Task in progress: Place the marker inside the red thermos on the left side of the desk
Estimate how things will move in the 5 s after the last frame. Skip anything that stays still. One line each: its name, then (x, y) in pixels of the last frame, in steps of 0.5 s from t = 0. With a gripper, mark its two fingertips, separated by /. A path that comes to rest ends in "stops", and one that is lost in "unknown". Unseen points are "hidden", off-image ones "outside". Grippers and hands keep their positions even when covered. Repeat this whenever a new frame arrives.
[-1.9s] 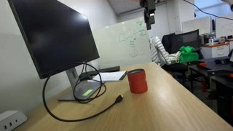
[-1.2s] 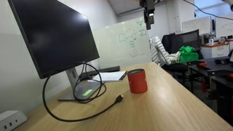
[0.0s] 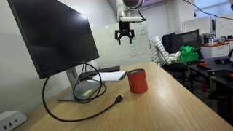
white patterned marker with red cap: hidden hidden hidden hidden hidden hidden hidden hidden hidden (130, 67) (124, 66)
gripper: (130, 44)/(120, 45) (133, 47)/(123, 49) (134, 47)/(123, 49) (138, 56)/(127, 58) (134, 64)/(124, 67) (137, 67)/(127, 70) (137, 69)/(127, 71) (134, 71)/(128, 72) (134, 70)/(132, 70) (129, 66)/(127, 67) (123, 65)/(121, 66)

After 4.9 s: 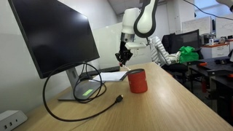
white patterned marker with red cap: (125, 67) (119, 60) (116, 55) (112, 51) (110, 51) (110, 47) (109, 45) (109, 46) (117, 49) (128, 52) (134, 54)
gripper: (124, 66)/(121, 66) (117, 58)/(115, 58) (113, 52)/(111, 51) (113, 47)/(110, 47) (110, 47)/(107, 47) (111, 41)/(108, 41) (110, 39)/(107, 39) (109, 41)/(106, 41) (117, 44)/(114, 43) (128, 48)/(125, 48) (132, 49)/(130, 49)

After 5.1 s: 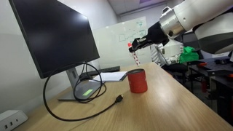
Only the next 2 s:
white patterned marker with red cap: (134, 54) (135, 56) (132, 59) (134, 71) (135, 79)
gripper: (132, 49)/(130, 50) (133, 50)/(131, 51) (130, 53)/(128, 53) (128, 56)/(123, 57) (127, 52)/(114, 52)

